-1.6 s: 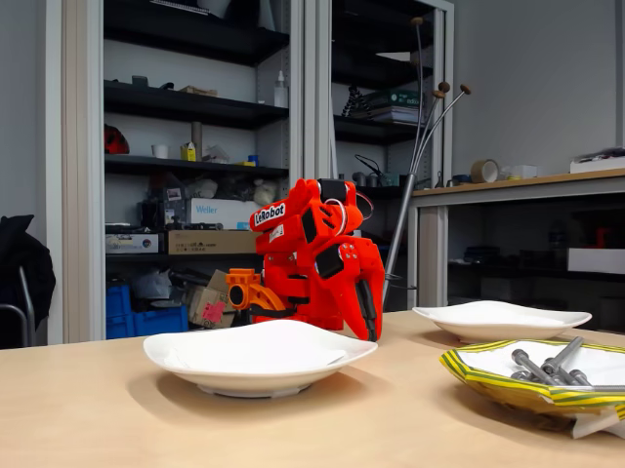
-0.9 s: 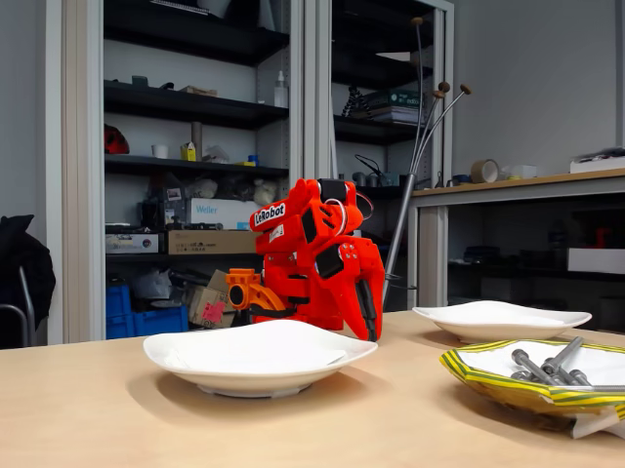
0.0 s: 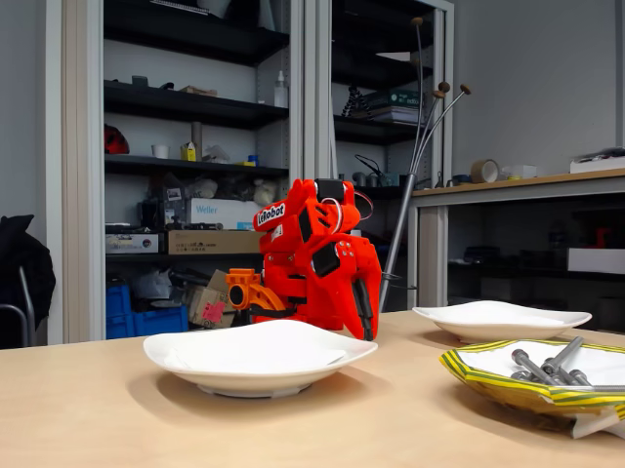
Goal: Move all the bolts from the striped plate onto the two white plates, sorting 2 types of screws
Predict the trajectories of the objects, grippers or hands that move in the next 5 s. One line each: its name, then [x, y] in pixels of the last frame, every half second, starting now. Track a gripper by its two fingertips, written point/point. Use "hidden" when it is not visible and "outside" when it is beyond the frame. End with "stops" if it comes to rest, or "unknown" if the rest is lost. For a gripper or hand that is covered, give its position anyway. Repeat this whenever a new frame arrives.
long steel bolt: [563, 355] [563, 355] [563, 355] [563, 355] [563, 355] [563, 355] [563, 355] [563, 355] [554, 353] [543, 351] [437, 330]
gripper: [369, 346]/[369, 346] [377, 281]/[377, 281] [420, 228]/[420, 228] [520, 246]/[520, 245] [577, 254]/[581, 249] [556, 305]/[564, 302] [538, 317]/[559, 310] [536, 351]/[557, 346] [551, 369]/[568, 366] [549, 355]/[549, 355] [521, 317]/[521, 317]

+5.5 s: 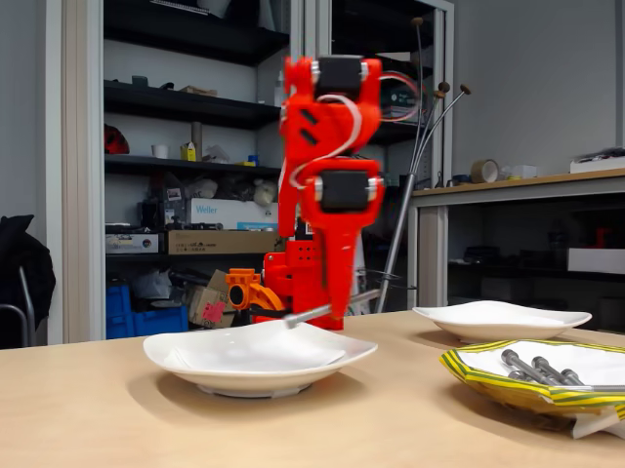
long steel bolt: [332, 308] [279, 356] stops
long steel bolt: [529, 371] [529, 371] [529, 371] [529, 371] [529, 371] [530, 371] [534, 372] [544, 371] [518, 334] [436, 292] [284, 320]
gripper: [342, 317]/[342, 317] [285, 347]/[283, 355] [431, 300]/[441, 298] [498, 331]/[491, 333] [552, 339]/[530, 343] [529, 367]/[509, 370] [524, 370]/[521, 371] [520, 377]/[519, 378] [518, 339]/[517, 339] [415, 283]/[414, 283] [286, 305]/[284, 306]

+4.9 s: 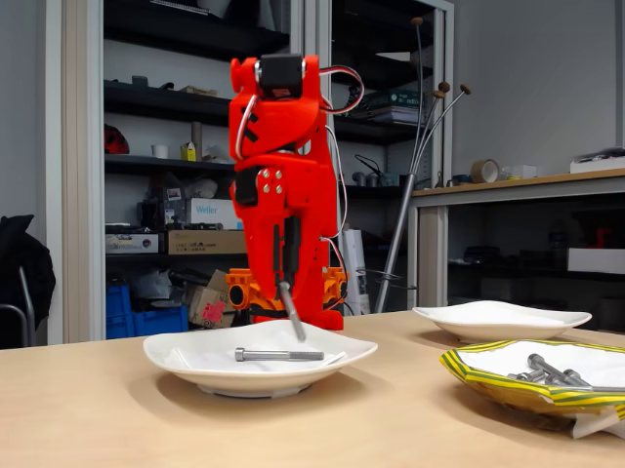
long steel bolt: [292, 311] [252, 356] stops
long steel bolt: [555, 372] [555, 372] [555, 373] [556, 373] [561, 373] [572, 371] [494, 352] [357, 320] [270, 332] [264, 350] [264, 351]
gripper: [293, 299]/[291, 299] [308, 311]/[288, 313] [498, 314]/[480, 315] [563, 338]/[537, 344] [572, 369]/[548, 375] [563, 376]/[563, 376] [515, 335]/[515, 335] [367, 291]/[367, 291] [274, 305]/[267, 304] [413, 286]/[395, 281] [537, 339]/[525, 336]

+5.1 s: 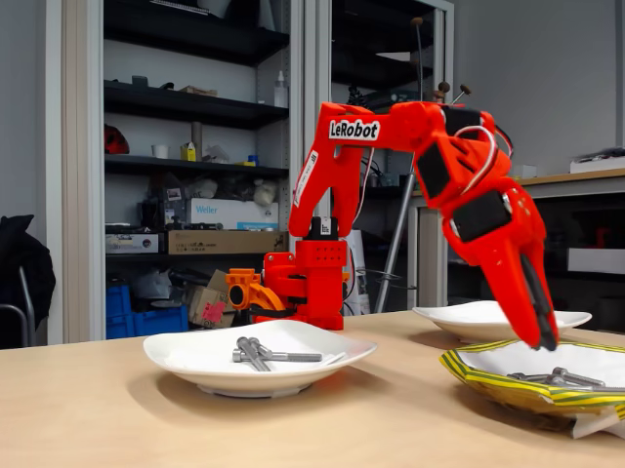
long steel bolt: [586, 389] [553, 362] [521, 335] [488, 308] [375, 333] [285, 353] stops
short steel bolt: [534, 378] [535, 378] [537, 378] [538, 378] [538, 378] [538, 378] [538, 378] [538, 378] [533, 374] [521, 350] [543, 331]
gripper: [551, 347]/[540, 345] [588, 401]/[580, 402] [590, 402]/[590, 402] [509, 325]/[509, 325] [352, 307]/[352, 307] [318, 333]/[305, 333] [539, 304]/[533, 302] [550, 372]/[547, 373] [540, 388]/[540, 389] [528, 354]/[528, 354] [543, 320]/[543, 320]

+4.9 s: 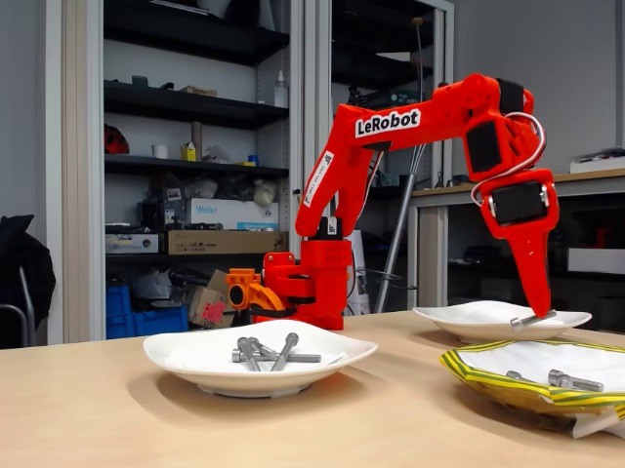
short steel bolt: [533, 319] [584, 380] [584, 380] [581, 380] [579, 380] [569, 378] [558, 376] [547, 373] [537, 334] [528, 287] [514, 285]
short steel bolt: [576, 382] [574, 383] [574, 383] [573, 383] [572, 383] [565, 382] [556, 381] [547, 380] stops
gripper: [542, 317]/[542, 317] [540, 323]/[540, 323] [593, 377]/[590, 379] [589, 377]/[586, 381] [582, 383]/[581, 384] [575, 382]/[575, 382] [591, 400]/[590, 402] [583, 397]/[583, 397] [552, 319]/[552, 319] [546, 302]/[546, 302] [536, 285]/[536, 286]

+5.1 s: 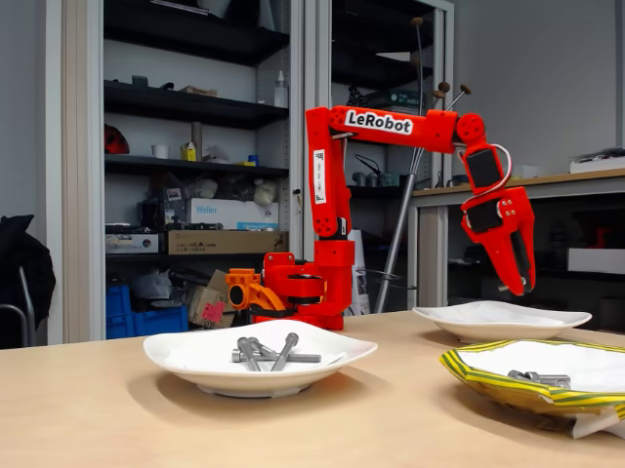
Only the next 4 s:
short steel bolt: [512, 286] [487, 322] stops
short steel bolt: [522, 380] [522, 380] [522, 380] [522, 380] [522, 379] [525, 331] [513, 283] [485, 301] [474, 323]
short steel bolt: [547, 379] [547, 379] [547, 379] [552, 380] [555, 380] [561, 381] stops
gripper: [530, 290]/[528, 290] [561, 284]/[555, 286] [543, 353]/[541, 353] [524, 376]/[521, 379] [526, 393]/[525, 393] [515, 344]/[515, 345] [511, 274]/[511, 274] [505, 282]/[497, 286] [566, 299]/[561, 298]

